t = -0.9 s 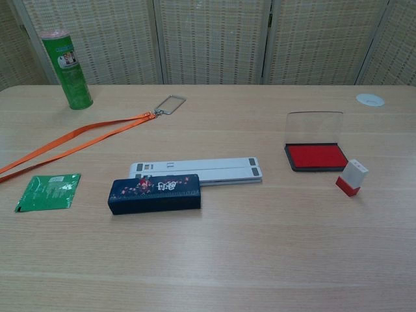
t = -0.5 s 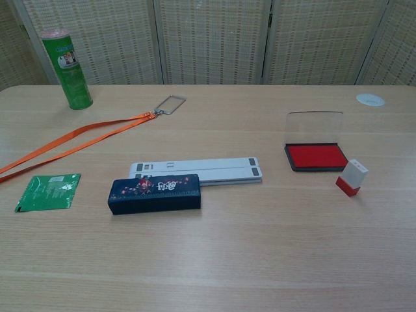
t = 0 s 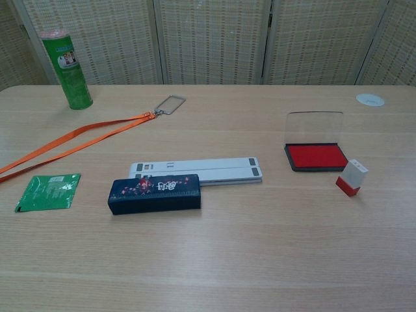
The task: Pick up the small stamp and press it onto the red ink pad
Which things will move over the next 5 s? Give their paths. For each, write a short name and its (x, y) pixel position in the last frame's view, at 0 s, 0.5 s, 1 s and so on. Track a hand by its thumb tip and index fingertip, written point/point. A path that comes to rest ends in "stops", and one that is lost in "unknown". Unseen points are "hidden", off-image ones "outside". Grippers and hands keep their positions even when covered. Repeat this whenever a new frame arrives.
small white and red stamp: (352, 177) (352, 177) (352, 177) (352, 177) (352, 177) (352, 177) (349, 175) (345, 154) (341, 133) (332, 134) (332, 142)
right five-fingered robot hand: outside (403, 151)/(360, 105) (388, 165)/(350, 131) (380, 174)/(346, 146) (372, 180)/(343, 157) (368, 182)/(344, 162) (360, 177)/(345, 161) (355, 155)/(343, 141) (351, 133)/(340, 119) (340, 135)/(331, 122) (339, 142)/(330, 129)

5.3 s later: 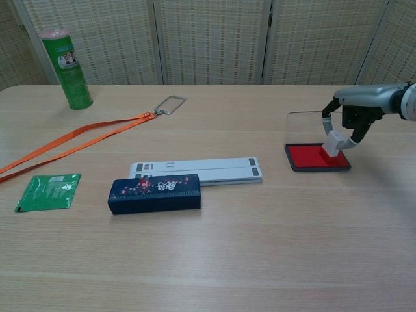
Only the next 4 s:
small white and red stamp: (332, 147) (332, 145) (333, 138) (334, 160) (332, 175) stops
right five-fingered robot hand: (339, 147)/(329, 134) (338, 148)/(329, 134) (341, 141)/(331, 127) (343, 162)/(330, 147) (340, 177)/(326, 163) (343, 177)/(320, 157) (352, 172)/(313, 138) (383, 146)/(345, 94) (415, 112)/(398, 57)

